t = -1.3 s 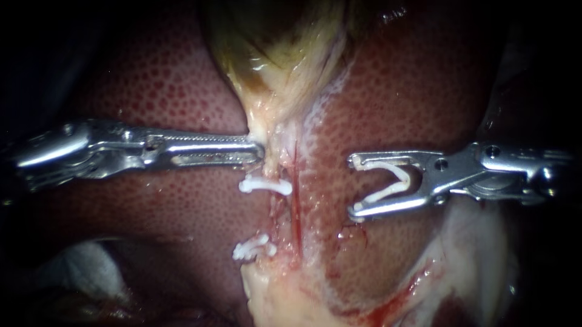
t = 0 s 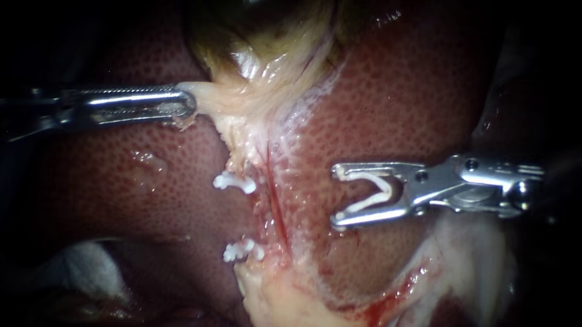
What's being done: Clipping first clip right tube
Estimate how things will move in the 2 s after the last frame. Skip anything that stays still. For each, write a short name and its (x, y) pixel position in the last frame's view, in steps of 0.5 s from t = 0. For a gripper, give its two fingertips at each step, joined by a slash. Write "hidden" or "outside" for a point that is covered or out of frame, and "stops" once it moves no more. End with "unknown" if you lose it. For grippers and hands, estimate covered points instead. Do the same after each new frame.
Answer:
white V-shaped surgical clip: (366, 192) (312, 211) (289, 234) stops
right gripper: (333, 170)/(333, 222) (286, 193)/(283, 237) (268, 218)/(264, 259) (264, 227)/(261, 254) (262, 232)/(260, 242)

